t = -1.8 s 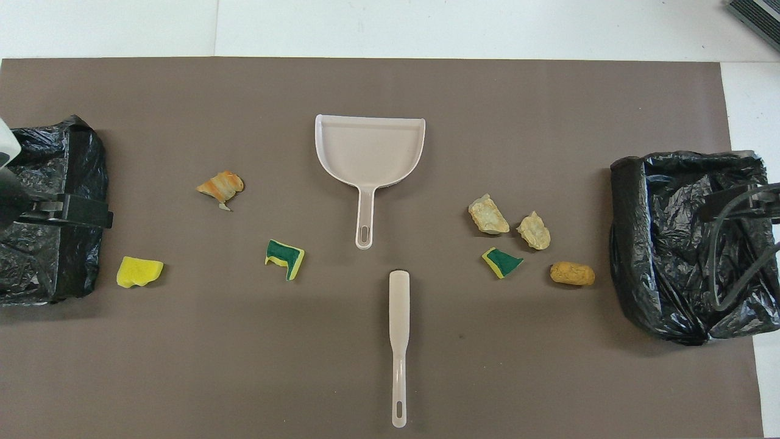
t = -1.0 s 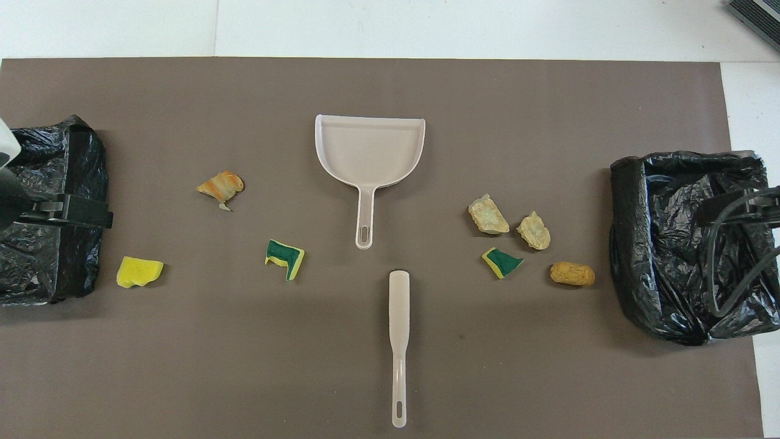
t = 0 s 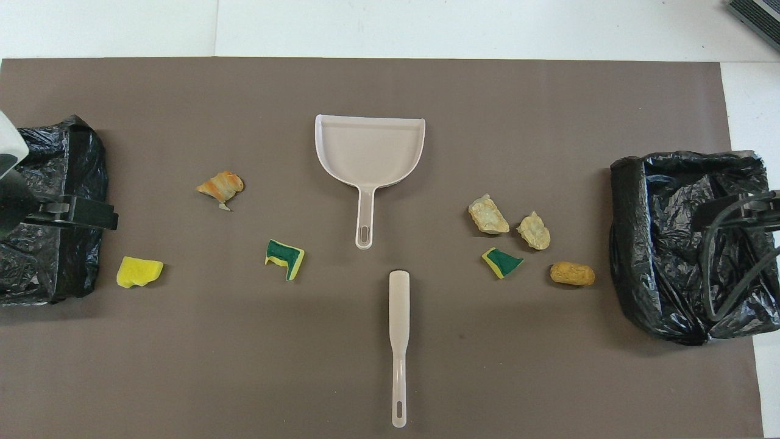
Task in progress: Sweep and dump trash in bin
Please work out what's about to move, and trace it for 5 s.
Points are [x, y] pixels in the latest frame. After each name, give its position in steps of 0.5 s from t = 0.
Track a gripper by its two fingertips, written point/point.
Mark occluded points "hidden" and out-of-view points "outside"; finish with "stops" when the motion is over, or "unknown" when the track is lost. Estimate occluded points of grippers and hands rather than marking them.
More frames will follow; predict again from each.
beige hand brush: [399, 348] [399, 348] [399, 348] [399, 348] [399, 348] [399, 348] [399, 347] [365, 337] [289, 298] [219, 280] [158, 278]
robot's left gripper: [110, 219]/[42, 215] [169, 227]/[103, 216] [271, 274]/[212, 263] [348, 315]/[295, 305] [413, 355]/[366, 347] [420, 377]/[380, 370] [403, 371]/[390, 369] [372, 364]/[359, 364] [300, 318]/[286, 321] [211, 294]/[195, 299] [132, 304]/[117, 312]
robot's right gripper: [767, 223]/[700, 223] [766, 227]/[699, 227] [760, 233]/[695, 233] [757, 241]/[692, 241] [724, 238]/[659, 239] [668, 219]/[609, 221] [598, 216]/[543, 213] [578, 213]/[525, 204] [514, 198]/[464, 185] [433, 191]/[387, 177] [389, 210]/[344, 202]

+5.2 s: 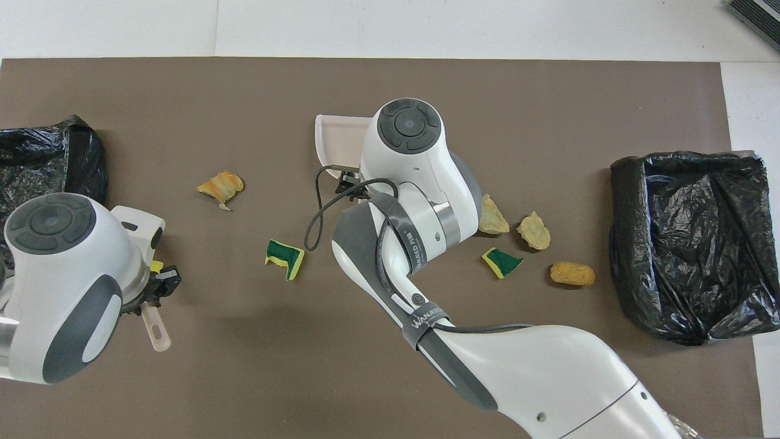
beige dustpan: [369, 168] [369, 168] [369, 168] [382, 157] [406, 140] [418, 179] [408, 212] [415, 224] [425, 247] [417, 278] [416, 276]
beige hand brush: [138, 280] [158, 307] [189, 262] [176, 242] [161, 242] [207, 258] [250, 285] [244, 278] [231, 242] [260, 225] [322, 270]
orange striped bread piece: [221, 188] [221, 188] [221, 188] [221, 188] [221, 188] [263, 191] [287, 201] [291, 205] [291, 205] [300, 206] [366, 228]
yellow sponge piece: [139, 272] [165, 261] [215, 236] [211, 230] [211, 230] [245, 247] [285, 276] [284, 263] [262, 228] [272, 219] hidden
green and yellow sponge piece: [285, 259] [285, 259] [285, 259] [285, 259] [285, 259] [285, 259] [314, 283] [335, 301] [340, 305] [338, 305] [342, 310]
robot's left gripper: [129, 320]/[114, 328] [167, 328]/[153, 334] [200, 282]/[186, 285] [173, 261]/[158, 262] [164, 265]/[150, 263] [212, 282]/[200, 277] [258, 321]/[247, 314] [243, 300]/[229, 296] [233, 258]/[219, 257] [262, 246]/[250, 244] [322, 293]/[310, 289]
robot's right gripper: [381, 217]/[336, 211] [379, 219]/[346, 216] [372, 221]/[358, 220] [387, 202]/[371, 204] [481, 198]/[468, 209] [498, 199]/[495, 214] [464, 214]/[464, 229] [478, 209]/[479, 224] [492, 245]/[492, 260] [487, 273]/[486, 289] [487, 273]/[485, 289]

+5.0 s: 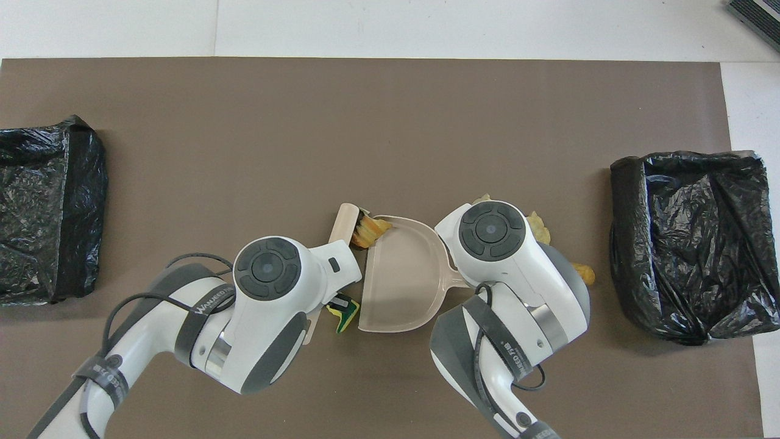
beige dustpan: [416, 276] [416, 275] [420, 271] [425, 271] [424, 274] [425, 274] [427, 274] [429, 273] [436, 267] [448, 250] [491, 217]
beige hand brush: [327, 273] [337, 287] [331, 310] [308, 335] [323, 345] [353, 341] [393, 322] [398, 298] [377, 282] [354, 276] [333, 282]
orange striped bread piece: [372, 229] [384, 236] [399, 243] [403, 241] [400, 245] [400, 245] [403, 245] [405, 244] [411, 237] [424, 221] [468, 188]
yellow sponge piece: hidden hidden hidden hidden [332, 310] [364, 300] [428, 293] [435, 278] [435, 272] [442, 261] [482, 232]
green and yellow sponge piece: [342, 311] [347, 316] hidden [344, 323] [359, 323] [371, 315] [411, 294] [415, 279] [411, 274] [414, 261] [451, 226]
robot's left gripper: [327, 298]/[315, 294] [358, 323]/[345, 320] [345, 330]/[331, 335] [318, 346]/[308, 357] [343, 364]/[332, 372] [367, 361]/[355, 367] [409, 342]/[396, 345] [409, 315]/[397, 319] [401, 303]/[388, 307] [373, 293]/[359, 298] [337, 303]/[323, 307]
robot's right gripper: [487, 273]/[485, 289] [488, 273]/[486, 288] [492, 259]/[492, 274] [494, 257]/[496, 272] [494, 253]/[496, 268] [494, 253]/[497, 268] [496, 253]/[498, 268] [496, 253]/[498, 268] [500, 251]/[503, 267] [520, 238]/[522, 253] [583, 213]/[581, 230]

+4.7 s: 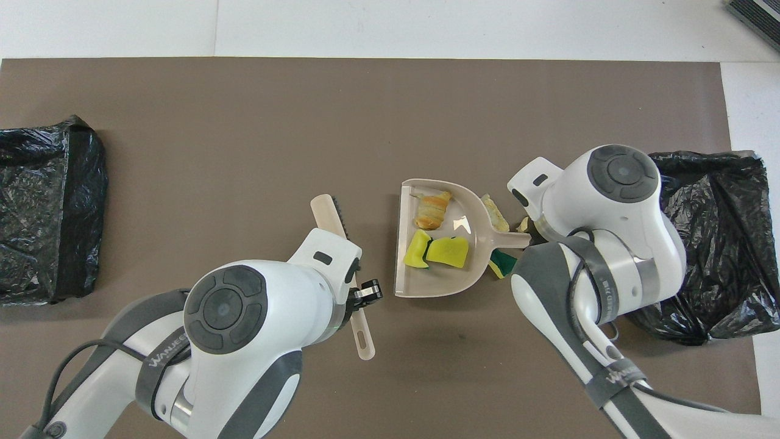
beige dustpan: [455, 239] [526, 196] [698, 198] [761, 212] [779, 228] [779, 234] [779, 233] [779, 234] [779, 233] [740, 201] [620, 162]
beige hand brush: [344, 277] [322, 286] [367, 361] [376, 374] stops
orange striped bread piece: [431, 210] [503, 167] [685, 166] [757, 181] [766, 198] [708, 208] [679, 215] [674, 217] [674, 217] hidden hidden
yellow sponge piece: [448, 251] [515, 214] [697, 220] [762, 227] [779, 242] [776, 248] [758, 247] [742, 251] [731, 261] [728, 272] [728, 272]
green and yellow sponge piece: [418, 249] [482, 205] [660, 204] [738, 217] [767, 238] [754, 247] [730, 244] [723, 242] [723, 241] [723, 241] hidden
robot's left gripper: [356, 298]/[342, 303] [339, 323]/[325, 326] [378, 394]/[365, 395] [383, 400]/[363, 402] [367, 341]/[320, 350] [299, 271]/[249, 275] [210, 223]/[157, 221] [144, 215]/[86, 214] [111, 213]/[47, 212] [110, 212]/[46, 211] [109, 211]/[42, 207]
robot's right gripper: [535, 229]/[535, 244] [668, 206]/[664, 222] outside outside outside outside outside outside outside outside [665, 230]/[644, 238]

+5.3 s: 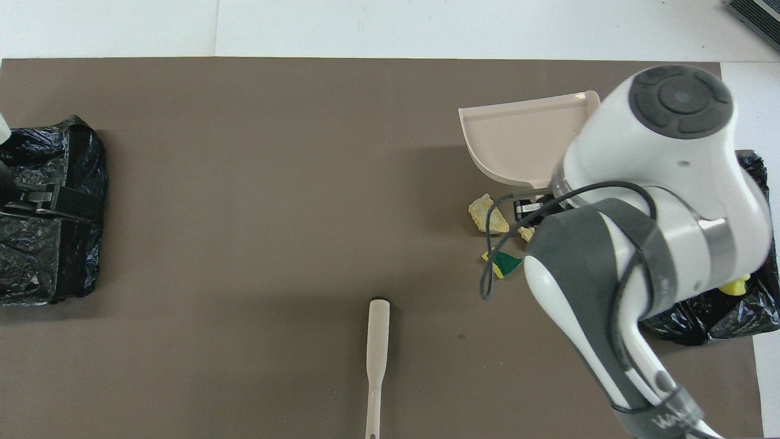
beige dustpan: [536, 150] [423, 148] [369, 164] stops
beige hand brush: [377, 373] [377, 373] [377, 373] [377, 373] [377, 373] [377, 373] [377, 373] [377, 373] [377, 373] [392, 372] [459, 364]
robot's left gripper: [93, 214]/[23, 210] [87, 215]/[16, 212] [91, 230]/[21, 226] [92, 232]/[23, 229] [96, 225]/[28, 221] [129, 211]/[63, 206] [239, 187]/[181, 187] [337, 191]/[287, 193] [375, 212]/[329, 210] [382, 214]/[338, 212] [378, 216]/[338, 215]
robot's right gripper: [558, 223]/[538, 224] [424, 206]/[408, 205] [368, 220]/[353, 218] [367, 218]/[350, 216] [398, 222]/[350, 216] [409, 325]/[354, 320] [411, 400]/[362, 391] [402, 416]/[355, 410] [388, 409]/[360, 405] [381, 407]/[368, 405] [461, 404]/[446, 402]

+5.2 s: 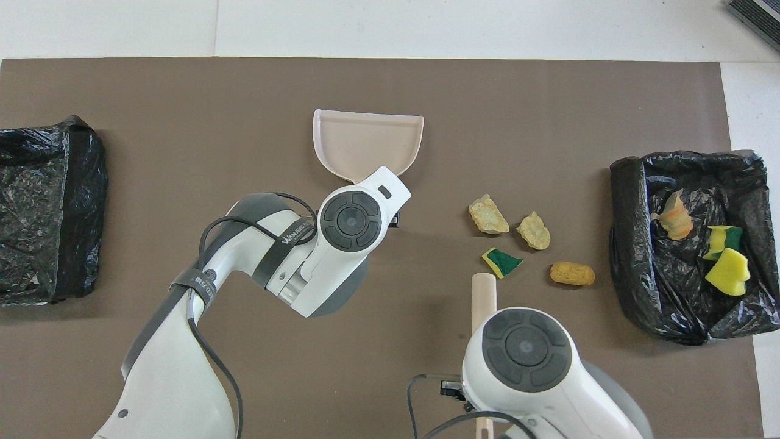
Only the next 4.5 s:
beige dustpan: [367, 165] [367, 165] [363, 163] [348, 155] [325, 155] [337, 195] [346, 223] [354, 233] [359, 234] [362, 234]
beige hand brush: [484, 361] [558, 339] [606, 337] [587, 326] [540, 301] [534, 283] [576, 276] [556, 273] [507, 283] [474, 281]
triangular green sponge piece: [502, 262] [502, 262] [502, 262] [498, 262] [479, 264] [457, 267] [457, 267] [455, 269] [447, 277] [440, 286]
larger pale food chunk: [489, 215] [489, 215] [489, 215] [489, 215] [487, 214] [485, 212] [485, 212] [478, 212] [457, 212] [429, 206]
smaller pale food chunk: [534, 230] [534, 230] [534, 230] [532, 229] [526, 224] [519, 218] [519, 218] [510, 220] [481, 224] [448, 220]
golden fried nugget: [572, 273] hidden [572, 273] [557, 267] [516, 253] [485, 244] [485, 244] [479, 245] [459, 250] [434, 256]
robot's left gripper: [377, 216]/[340, 215] [370, 216]/[347, 216] [365, 215]/[349, 215] [332, 201]/[317, 199] [278, 202]/[264, 193] [267, 221]/[262, 206] [276, 240]/[274, 224] [279, 246]/[276, 230] [285, 251]/[283, 235] [289, 250]/[287, 235]
robot's right gripper: [501, 397]/[485, 395] [607, 373]/[591, 371] [624, 367]/[608, 366] [604, 353]/[589, 352] [529, 319]/[516, 318] [561, 314]/[546, 315] [598, 295]/[584, 299] [556, 302]/[544, 305] [511, 309]/[498, 311] [459, 303]/[448, 303]

